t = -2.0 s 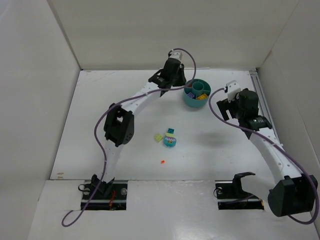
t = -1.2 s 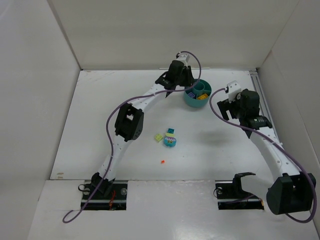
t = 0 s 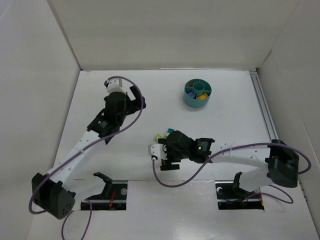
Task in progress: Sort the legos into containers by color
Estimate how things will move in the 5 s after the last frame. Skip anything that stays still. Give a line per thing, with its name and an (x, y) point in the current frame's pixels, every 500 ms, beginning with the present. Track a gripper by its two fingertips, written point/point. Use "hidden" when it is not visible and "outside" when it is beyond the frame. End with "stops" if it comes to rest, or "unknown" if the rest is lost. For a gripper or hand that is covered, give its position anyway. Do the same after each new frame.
tiny orange lego: hidden hidden hidden hidden hidden hidden hidden (161, 160) (162, 159) (167, 147) (171, 134)
robot's left gripper: (126, 103)/(144, 98) (118, 132)/(133, 122) (119, 133)/(134, 123) (120, 133)/(134, 123) (120, 133)/(134, 123) (120, 133)/(135, 124) (120, 133)/(135, 124) (120, 133)/(135, 124) (120, 133)/(135, 124) (120, 133)/(135, 124) (123, 132)/(139, 124)
robot's right gripper: (166, 163)/(164, 146) (164, 166)/(162, 156) (162, 165)/(160, 157) (161, 162)/(159, 157) (160, 163)/(159, 158) (164, 161)/(164, 155) (164, 161)/(163, 157) (162, 161)/(162, 160) (163, 161)/(163, 160) (164, 157)/(164, 156) (178, 113)/(178, 112)

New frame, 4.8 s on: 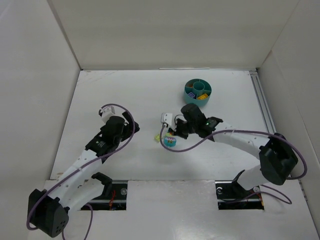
robot's left gripper: (122, 133)/(137, 124) (126, 122)/(142, 114) (130, 118)/(145, 111) (131, 118)/(147, 112) (132, 118)/(148, 112) (136, 123)/(152, 119) (151, 136)/(161, 137) (156, 136)/(165, 137) (157, 137)/(163, 138) (166, 112)/(173, 113) (190, 78)/(196, 80)
robot's right gripper: (172, 134)/(172, 133) (187, 89)/(187, 88) (189, 83)/(190, 82) (193, 81)/(194, 80) (193, 82)/(195, 78) (185, 103)/(192, 89) (196, 114)/(206, 99) (200, 114)/(210, 100) (201, 113)/(212, 99) (224, 107)/(242, 100) (238, 109)/(258, 106)

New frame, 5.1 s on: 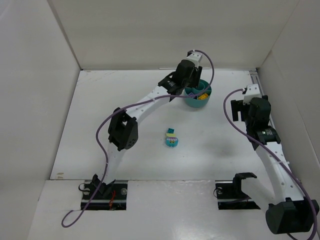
pale lime lego piece: (170, 135) (170, 135) (170, 135) (170, 135) (170, 135) hidden hidden hidden hidden hidden (168, 125)
rounded teal printed lego: (171, 142) (171, 142) (171, 142) (171, 142) (171, 142) (171, 142) (172, 142) hidden hidden (172, 134) (173, 133)
robot's left gripper: (192, 77)/(198, 79) (197, 74)/(202, 76) (197, 77)/(205, 79) (186, 84)/(201, 89) (140, 103)/(157, 102) (130, 119)/(147, 116) (132, 120)/(148, 117) (136, 121)/(153, 119) (157, 122)/(168, 127) (168, 129)/(171, 132) (167, 128)/(169, 129)
robot's right gripper: (238, 109)/(258, 107) (238, 110)/(258, 108) (238, 111)/(258, 108) (229, 110)/(247, 103) (186, 128)/(197, 116) (165, 140)/(179, 132) (167, 142)/(178, 137) (176, 143)/(185, 136) (169, 140)/(169, 128) (170, 137)/(171, 124) (171, 136)/(172, 123)

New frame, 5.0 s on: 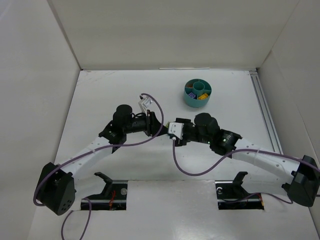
pale lime lego piece: (168, 125) (162, 98) (182, 76) (199, 74) (199, 74) (201, 78) (201, 79) hidden hidden (198, 89) (198, 89)
rounded teal printed lego: (173, 133) hidden hidden hidden hidden (222, 130) stops
robot's left gripper: (167, 128)/(169, 129) (156, 104)/(159, 104) (179, 76)/(183, 76) (198, 77)/(202, 78) (197, 77)/(201, 78) (198, 81)/(202, 82) (196, 82)/(201, 83) (194, 81)/(203, 84) (187, 69)/(203, 74) (160, 93)/(176, 95) (154, 101)/(170, 103)
robot's right gripper: (171, 136)/(172, 123) (188, 132)/(193, 121) (227, 119)/(239, 114) (231, 120)/(242, 116) (220, 127)/(229, 122) (215, 131)/(227, 127) (218, 124)/(233, 118) (220, 123)/(235, 117) (218, 127)/(232, 120) (217, 131)/(229, 125) (217, 131)/(227, 126)

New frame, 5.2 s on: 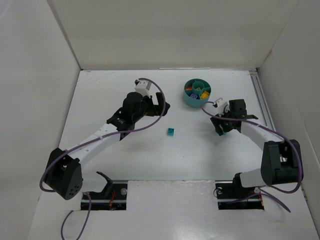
rounded teal printed lego: (222, 130) (223, 131) (223, 131) (215, 105) (207, 80) (206, 79) (206, 82) stops
robot's right gripper: (216, 131)/(227, 124) (215, 131)/(223, 124) (217, 130)/(222, 125) (214, 108)/(220, 104) (202, 78)/(206, 71) (204, 81)/(206, 77) (205, 80)/(207, 76) (203, 81)/(205, 77) (202, 83)/(205, 78) (203, 81)/(204, 78) (202, 80)/(204, 78)

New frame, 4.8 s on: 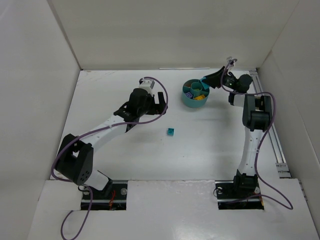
robot's right gripper: (202, 80)/(204, 77) (204, 81)/(205, 79) (203, 84)/(206, 81) (204, 82)/(208, 77) (211, 73)/(219, 65) (211, 86)/(217, 82) (208, 87)/(214, 82) (209, 89)/(215, 85) (208, 87)/(213, 82) (206, 90)/(211, 86) (208, 86)/(215, 80)

